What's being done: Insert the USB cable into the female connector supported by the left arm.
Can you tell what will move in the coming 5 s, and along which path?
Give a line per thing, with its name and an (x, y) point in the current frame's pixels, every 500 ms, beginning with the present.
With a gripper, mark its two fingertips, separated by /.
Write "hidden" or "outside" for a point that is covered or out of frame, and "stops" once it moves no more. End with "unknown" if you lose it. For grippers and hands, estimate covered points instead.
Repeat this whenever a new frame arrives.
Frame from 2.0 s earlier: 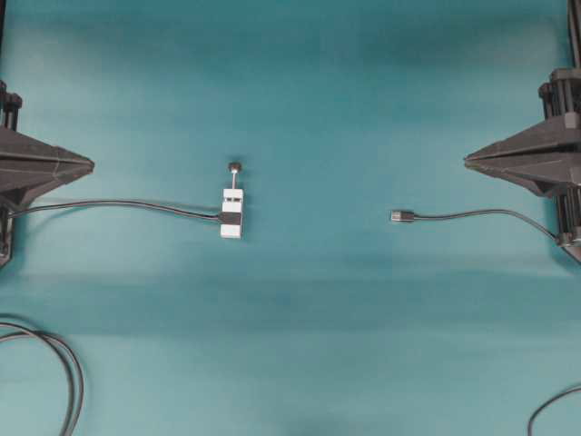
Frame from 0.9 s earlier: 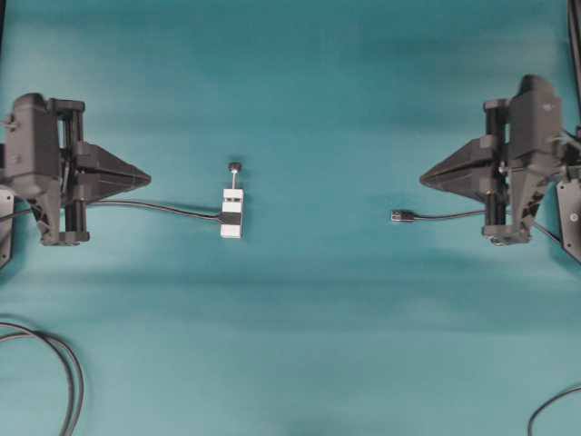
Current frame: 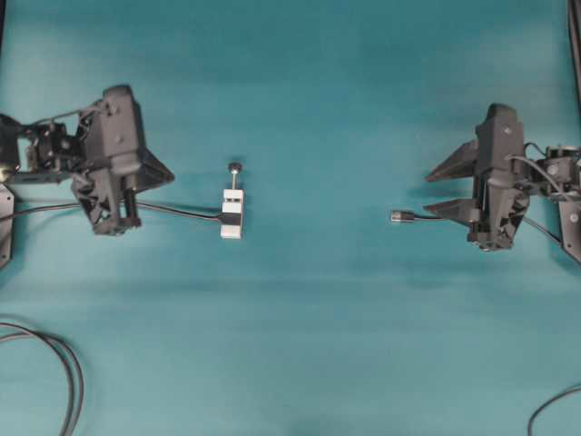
black USB cable plug: (402, 216) (399, 217) (399, 218) (399, 218) (399, 217) (399, 217) (399, 213) (399, 212) (380, 211) (349, 210) (324, 215)
robot's left gripper: (177, 174)/(177, 179) (162, 175)/(162, 180) (165, 173)/(165, 178) (167, 171)/(168, 175) (166, 171)/(167, 176) (166, 171)/(166, 176) (166, 171)/(166, 176) (166, 172)/(166, 177) (172, 205)/(172, 213) (179, 193)/(176, 243) (191, 194)/(189, 241)
robot's right gripper: (425, 209)/(429, 171) (410, 216)/(415, 179) (410, 222)/(413, 185) (410, 233)/(412, 195) (403, 235)/(405, 198) (410, 232)/(413, 195) (413, 225)/(415, 203) (413, 221)/(414, 207) (386, 218)/(387, 203) (354, 213)/(356, 197) (325, 214)/(327, 199)

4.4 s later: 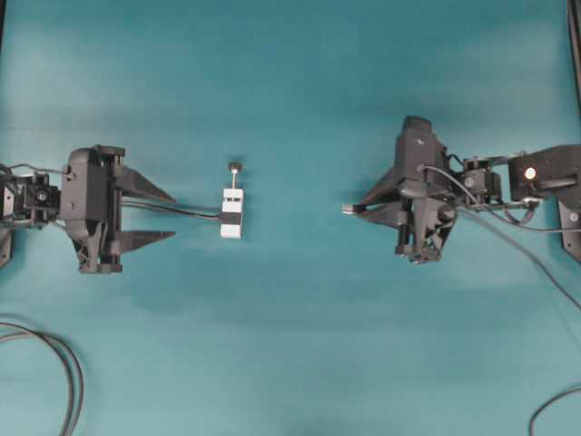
black USB cable plug: (354, 209) (329, 214) (304, 219) (283, 222) (268, 221) (260, 219) (253, 217) (252, 218) (253, 221) (253, 223) (253, 226)
robot's left gripper: (179, 195)/(176, 240) (188, 193)/(187, 241) (208, 192)/(207, 239) (209, 184)/(209, 230) (214, 184)/(215, 230) stops
robot's right gripper: (360, 214)/(362, 198) (330, 214)/(333, 199) (310, 215)/(312, 199) (283, 227)/(285, 211) (268, 225)/(270, 210) (263, 224)/(267, 209) (259, 224)/(263, 209) (258, 224)/(263, 209) (259, 229)/(263, 214) stops

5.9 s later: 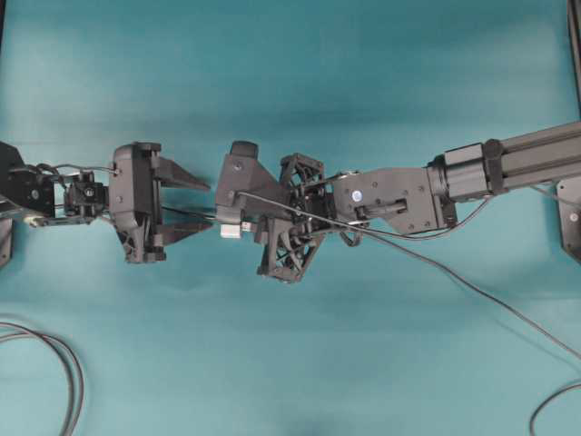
robot's right gripper: (256, 233)/(259, 217) (257, 232)/(260, 217) (254, 230)/(257, 214) (254, 227)/(257, 211) (258, 220)/(261, 204) (255, 221)/(258, 205) (253, 227)/(256, 211) (252, 225)/(255, 209) (250, 225)/(253, 209) (249, 224)/(251, 208) (246, 221)/(249, 205)

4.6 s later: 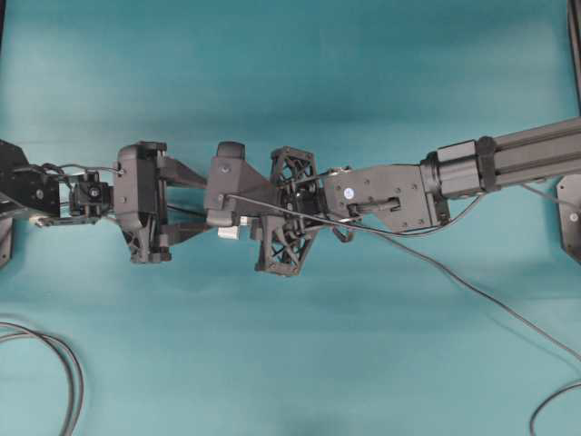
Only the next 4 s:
robot's left gripper: (222, 183)/(223, 230) (225, 185)/(225, 232) (227, 186)/(227, 233) (227, 186)/(228, 232) (230, 186)/(230, 232) (232, 189)/(232, 228) (234, 190)/(233, 228) (236, 187)/(235, 229) (206, 183)/(205, 227)
robot's right gripper: (249, 222)/(252, 207) (245, 220)/(248, 204) (244, 217)/(246, 201) (239, 216)/(241, 200) (240, 219)/(240, 203) (238, 219)/(238, 203) (241, 219)/(241, 203) (244, 224)/(244, 198) (266, 229)/(266, 183)

